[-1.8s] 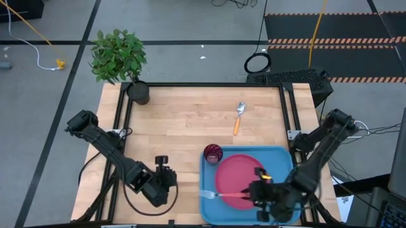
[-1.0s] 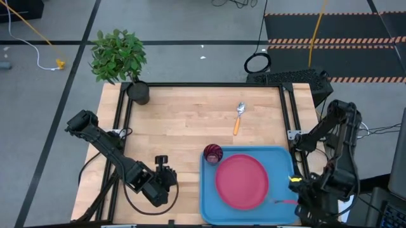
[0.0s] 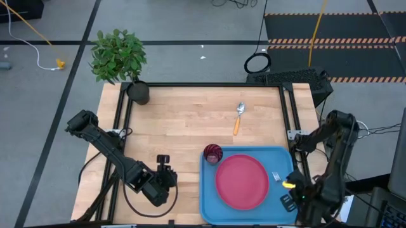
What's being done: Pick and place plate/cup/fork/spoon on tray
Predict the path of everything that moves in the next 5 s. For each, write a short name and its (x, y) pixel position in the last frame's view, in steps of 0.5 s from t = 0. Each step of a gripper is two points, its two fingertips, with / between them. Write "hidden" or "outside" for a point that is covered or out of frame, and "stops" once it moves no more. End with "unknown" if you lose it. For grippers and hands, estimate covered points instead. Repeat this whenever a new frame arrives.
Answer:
fork with pink handle: (287, 190) (283, 188) (279, 186) (275, 184) (274, 184) (275, 185) (274, 185) (272, 186) (271, 187) (270, 185) (270, 183)
robot's left gripper: (175, 173)/(175, 180) (179, 168)/(179, 176) (179, 169)/(179, 176) (179, 169)/(179, 176) (179, 169)/(179, 176) (182, 171)/(181, 178) stops
robot's right gripper: (294, 194)/(297, 192) (282, 202)/(285, 201) (282, 199)/(284, 198) (280, 199)/(284, 197) (275, 199)/(280, 197) (282, 199)/(282, 199) (279, 201)/(279, 201) (277, 203)/(277, 203) (277, 208)/(277, 208) (273, 206)/(273, 206) (269, 200)/(269, 200)

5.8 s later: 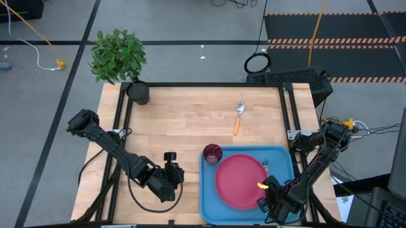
robot's left gripper: (184, 172)/(184, 179) (184, 172)/(184, 179) (183, 171)/(183, 178) (188, 155)/(188, 162) (190, 132)/(191, 139) (184, 133)/(185, 140) (179, 120)/(181, 126) (181, 122)/(183, 129) stops
robot's right gripper: (270, 192)/(270, 192) (269, 192)/(269, 192) (270, 188)/(270, 188) (270, 160)/(270, 160) (237, 135)/(237, 135) (229, 113)/(230, 112) (227, 110)/(232, 109) (231, 115)/(237, 114) (235, 115)/(241, 114) (236, 116)/(238, 116) (235, 114)/(237, 114)

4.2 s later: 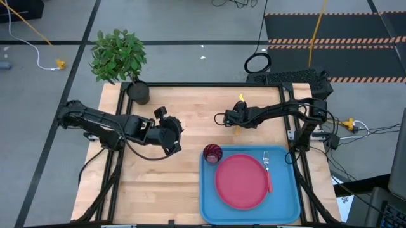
spoon with orange handle: (240, 118) (240, 118) (245, 125) (254, 137) (265, 154) (273, 162) (278, 168) (277, 171) stops
robot's right gripper: (235, 116)/(240, 115) (236, 115)/(238, 115) (236, 117)/(237, 116) (250, 135)/(251, 134) (258, 153)/(259, 153) (274, 161)/(275, 160) (279, 167)/(280, 167) (277, 169)/(278, 169) (275, 171)/(276, 171) (273, 172)/(278, 171) (266, 163)/(269, 160)

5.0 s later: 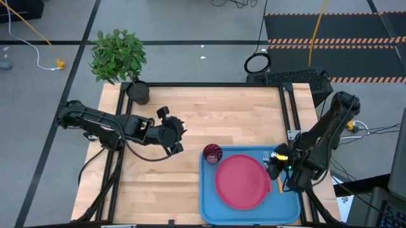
robot's left gripper: (184, 123)/(186, 129) (178, 121)/(180, 127) (181, 114)/(183, 120) (187, 117)/(188, 123) (178, 117)/(179, 123) (175, 122)/(176, 128) (175, 128)/(175, 134) (176, 128)/(176, 135) (175, 128)/(176, 134) (170, 126)/(170, 132) (166, 128)/(166, 134)
robot's right gripper: (266, 163)/(269, 160) (261, 133)/(262, 130) (246, 126)/(246, 126) (242, 119)/(242, 119) (244, 121)/(244, 121) (245, 129)/(245, 129) (249, 134)/(249, 134) (254, 134)/(254, 134) (256, 134)/(256, 134) (254, 136)/(254, 136) (253, 136)/(253, 136)

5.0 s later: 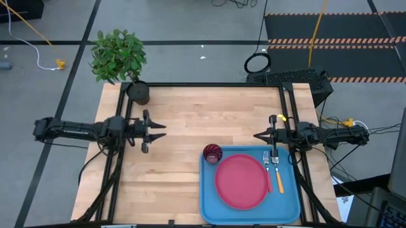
robot's left gripper: (166, 128)/(166, 134) (164, 133)/(164, 134) (165, 137)/(165, 137) (160, 137)/(160, 137) (159, 133)/(159, 134) stops

